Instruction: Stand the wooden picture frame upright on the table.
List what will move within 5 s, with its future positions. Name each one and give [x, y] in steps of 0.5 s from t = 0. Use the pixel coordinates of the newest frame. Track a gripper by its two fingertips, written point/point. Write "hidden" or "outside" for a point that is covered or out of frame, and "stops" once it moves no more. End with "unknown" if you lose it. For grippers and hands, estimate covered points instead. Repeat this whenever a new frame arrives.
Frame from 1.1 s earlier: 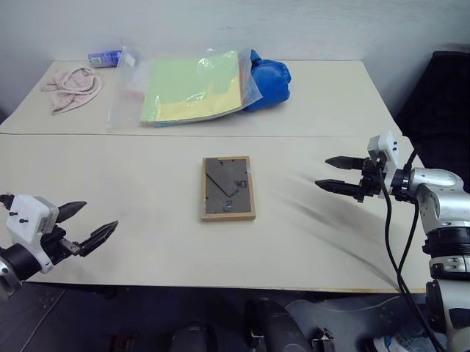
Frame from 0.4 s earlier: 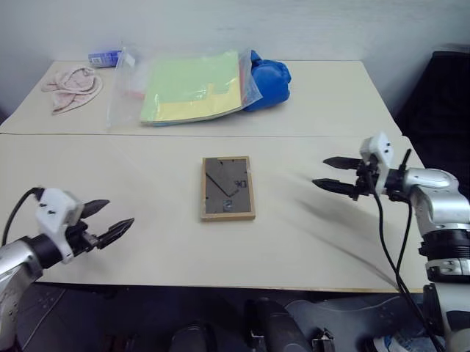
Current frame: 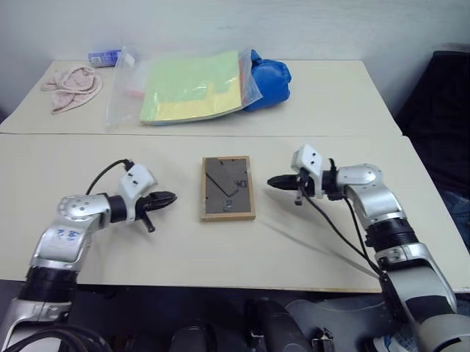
wooden picture frame: [228, 188] [230, 188] [232, 188] [232, 185] [230, 179] [230, 173] [234, 171] [234, 168] [231, 163] [234, 159] [231, 153]
left gripper: [175, 195]/[177, 198] [195, 194]/[199, 199] [206, 198]/[212, 198] [221, 203]/[228, 199] [229, 205]/[235, 202] [228, 206]/[234, 203] [230, 207]/[235, 205] [230, 205]/[236, 203] [228, 199]/[233, 196] [230, 195]/[235, 192] [181, 184]/[188, 203]
right gripper: [267, 180]/[267, 183] [260, 194]/[259, 196] [258, 199]/[258, 201] [256, 200]/[256, 203] [253, 182]/[250, 191] [244, 150]/[235, 172] [231, 149]/[219, 172] [243, 152]/[229, 180] [279, 139]/[269, 173] [237, 138]/[239, 155] [237, 141]/[235, 154]

